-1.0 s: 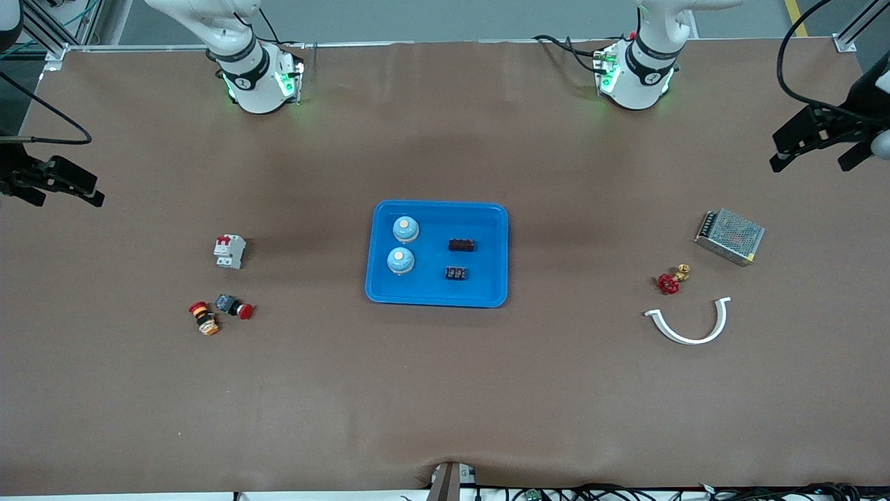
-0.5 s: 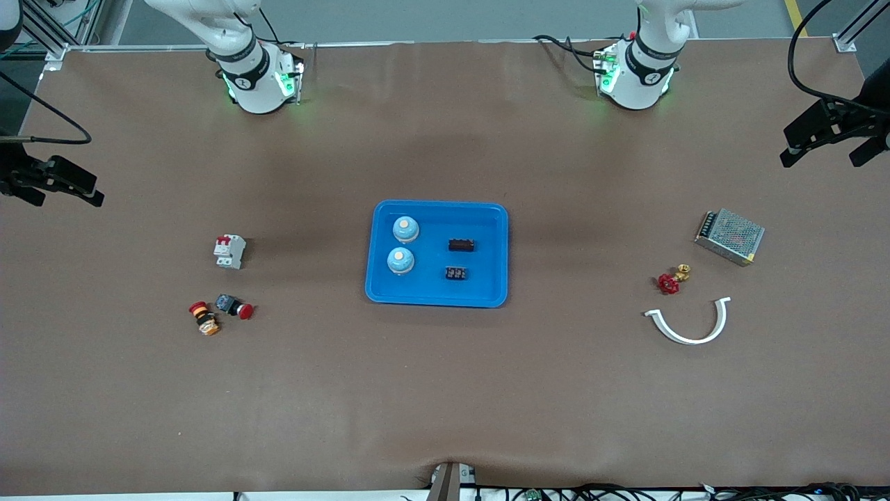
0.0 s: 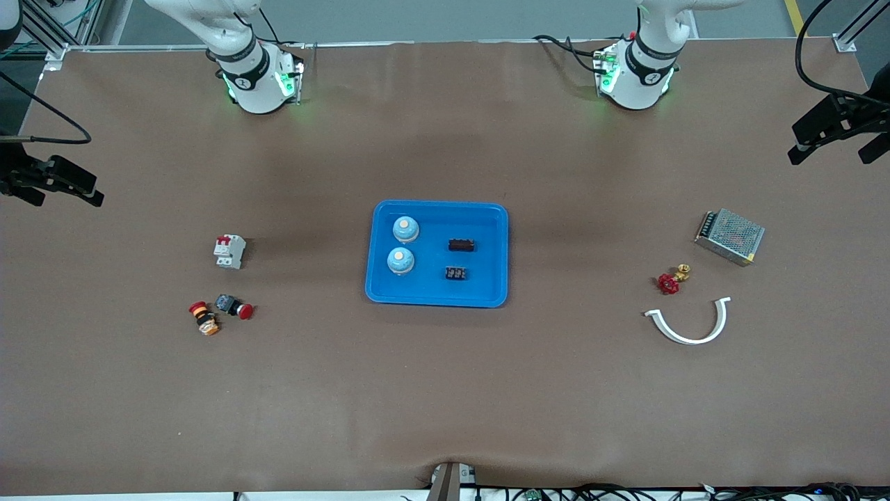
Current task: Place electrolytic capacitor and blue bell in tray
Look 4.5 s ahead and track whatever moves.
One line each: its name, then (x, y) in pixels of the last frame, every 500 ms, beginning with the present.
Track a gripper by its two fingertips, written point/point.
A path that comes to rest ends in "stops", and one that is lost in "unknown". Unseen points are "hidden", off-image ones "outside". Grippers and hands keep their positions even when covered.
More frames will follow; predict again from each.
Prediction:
robot's left gripper: (793, 161)/(859, 160) (795, 158)/(861, 157) (790, 156)/(854, 155) (786, 156)/(851, 155) (788, 155)/(853, 154) (784, 153)/(850, 153) (782, 154)/(848, 154) (768, 168)/(831, 170) (768, 175)/(831, 177) (757, 170)/(821, 174)

